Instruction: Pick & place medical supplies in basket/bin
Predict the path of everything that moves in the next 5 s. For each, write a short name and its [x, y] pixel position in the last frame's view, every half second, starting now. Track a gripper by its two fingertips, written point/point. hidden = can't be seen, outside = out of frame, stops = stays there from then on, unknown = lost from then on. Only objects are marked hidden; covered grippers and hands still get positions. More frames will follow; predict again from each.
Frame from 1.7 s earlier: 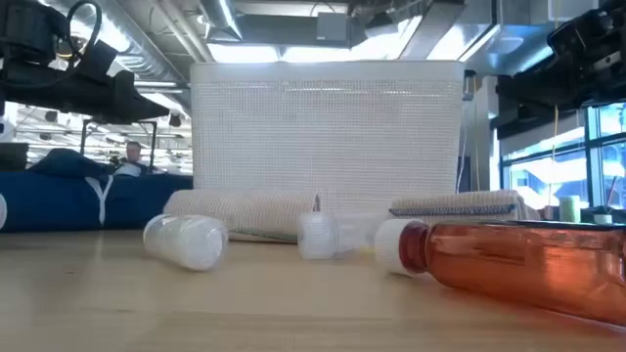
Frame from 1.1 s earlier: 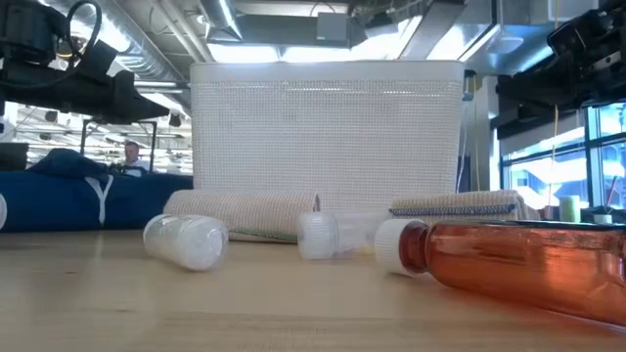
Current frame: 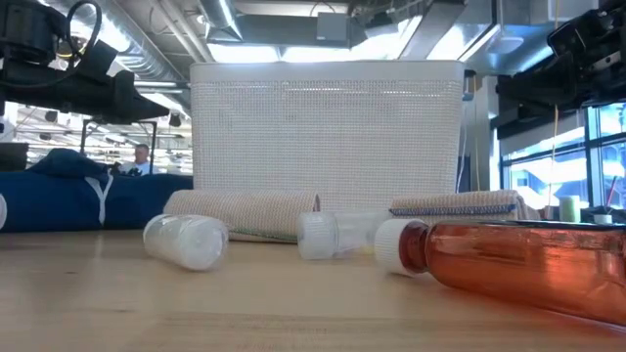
robot's left gripper: [169, 114]/[170, 114] [169, 114]/[170, 114] [169, 114]/[170, 114] [169, 114]/[170, 114] [169, 114]/[170, 114] [169, 113]/[169, 113] [162, 76]/[164, 74] [169, 71]/[172, 63] [163, 112]/[174, 105] [162, 166]/[175, 164] [172, 170]/[181, 171]
robot's right gripper: [498, 89]/[497, 90] [498, 89]/[497, 90] [498, 89]/[497, 90] [496, 86]/[494, 87] [492, 85]/[491, 87] [495, 57]/[486, 69] [490, 61]/[481, 80] [490, 73]/[481, 92] stops

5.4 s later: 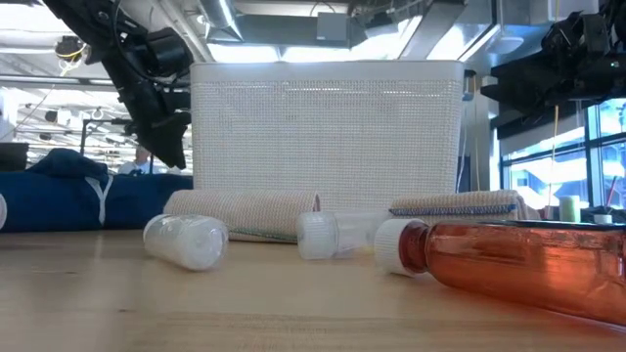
robot's left gripper: [175, 167]/[184, 169] [184, 158]/[195, 160] [163, 167]/[180, 170] [161, 170]/[182, 170] [137, 178]/[161, 179] [138, 182]/[162, 182] [143, 184]/[168, 184] [144, 202]/[167, 205] [149, 198]/[167, 199] [144, 195]/[160, 197] [180, 121]/[194, 122]
robot's right gripper: [490, 74]/[481, 92] [490, 82]/[482, 104] [490, 82]/[482, 104] [492, 100]/[485, 121] [493, 107]/[487, 128] stops

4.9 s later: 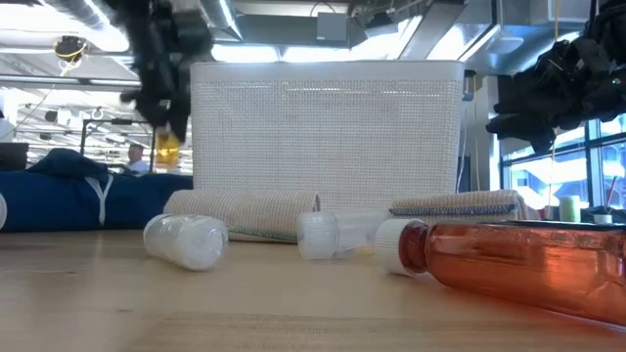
small amber bottle: [167, 146] [222, 133] [277, 120] hidden hidden hidden hidden hidden hidden hidden hidden
robot's left gripper: [169, 140]/[183, 142] [248, 70]/[258, 63] [289, 123]/[298, 118] [288, 178]/[296, 179] [277, 199]/[286, 203] [277, 191]/[286, 195] [282, 163]/[291, 167] [287, 163]/[296, 167] [284, 174]/[295, 177] [277, 188]/[287, 191] [275, 189]/[287, 192]
robot's right gripper: [494, 111]/[488, 130] [494, 111]/[487, 129] [494, 111]/[487, 129] [495, 112]/[488, 131] [500, 107]/[490, 128] [481, 115]/[483, 132] [468, 138]/[476, 146] [467, 157]/[477, 164] [478, 168]/[490, 175] stops

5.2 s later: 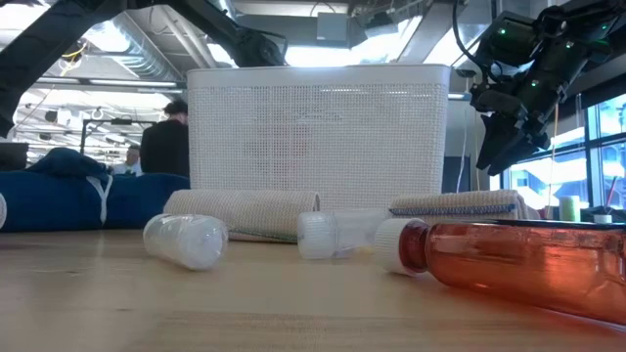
beige bandage roll: [511, 210] [511, 210] [511, 210] [508, 211] [508, 193] [509, 183] hidden hidden hidden hidden hidden
robot's left gripper: [274, 188]/[288, 192] [289, 128]/[302, 129] [257, 104]/[271, 104] [246, 118]/[260, 119] [249, 118]/[263, 118] [247, 118]/[261, 119] [265, 77]/[278, 71] [239, 86]/[252, 79] [242, 85]/[254, 77] [247, 61]/[255, 48] [246, 64]/[254, 51]
robot's right gripper: [479, 169]/[490, 175] [492, 167]/[499, 172] [530, 183]/[515, 184] [526, 211]/[505, 206] [524, 213]/[521, 212] [495, 116]/[495, 115] [378, 88]/[378, 88] [380, 188]/[380, 188] [386, 199]/[389, 196] [383, 118]/[391, 119] [489, 62]/[496, 70]

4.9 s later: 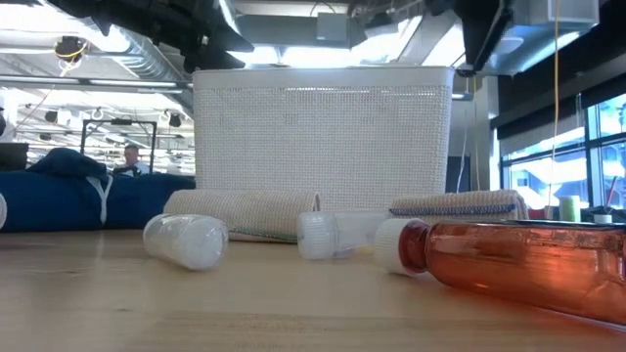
white mesh basket: [323, 150] [323, 150] [323, 150] [327, 149] [338, 146] [337, 148] stops
beige bandage roll with green stitching: [242, 215] [242, 215] [242, 215] [242, 215] [242, 215] [242, 215] [243, 216] [270, 165] [333, 33] [362, 76] hidden
robot's left gripper: [246, 64]/[254, 51] [246, 66]/[254, 53] [260, 40]/[259, 21] [265, 78]/[261, 71] [268, 53]/[265, 53] [250, 112]/[246, 111] [236, 215]/[228, 224] [241, 198]/[240, 198] [319, 29]/[320, 29] [353, 72]/[353, 72] [366, 162]/[366, 163]
robot's right gripper: [474, 64]/[481, 70] [587, 128]/[589, 126] [572, 183]/[567, 184] [528, 178]/[523, 185] [530, 179]/[525, 185] [463, 151]/[462, 157] [429, 147]/[437, 146] [434, 152]/[439, 151] [488, 179]/[491, 175] [487, 179]/[491, 175] [479, 175]/[484, 173]

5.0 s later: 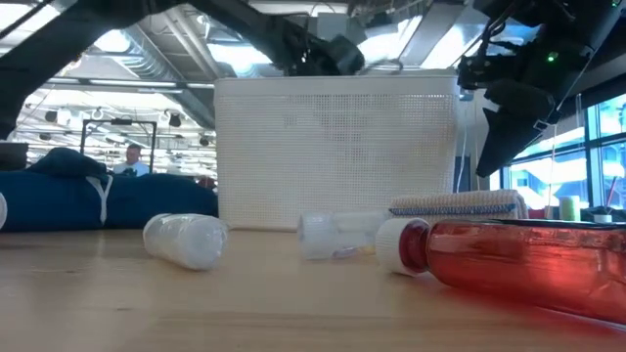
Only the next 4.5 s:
beige bandage roll with blue stitching: [458, 213] [458, 213] [458, 213] [457, 215] [457, 218] [456, 192] [447, 91] hidden hidden hidden
robot's left gripper: [366, 162]/[366, 163] [364, 188]/[365, 188] [359, 176]/[363, 180] [370, 90]/[376, 90] outside outside outside [217, 34]/[217, 28] [216, 36]/[216, 31] [216, 42]/[215, 37]
robot's right gripper: [479, 175]/[484, 173] [479, 175]/[484, 174] [450, 150]/[455, 161] [456, 200]/[458, 209] [458, 210]/[457, 221] [460, 200]/[460, 201] [433, 35]/[433, 36] outside [363, 91]/[363, 91] [370, 168]/[370, 168]

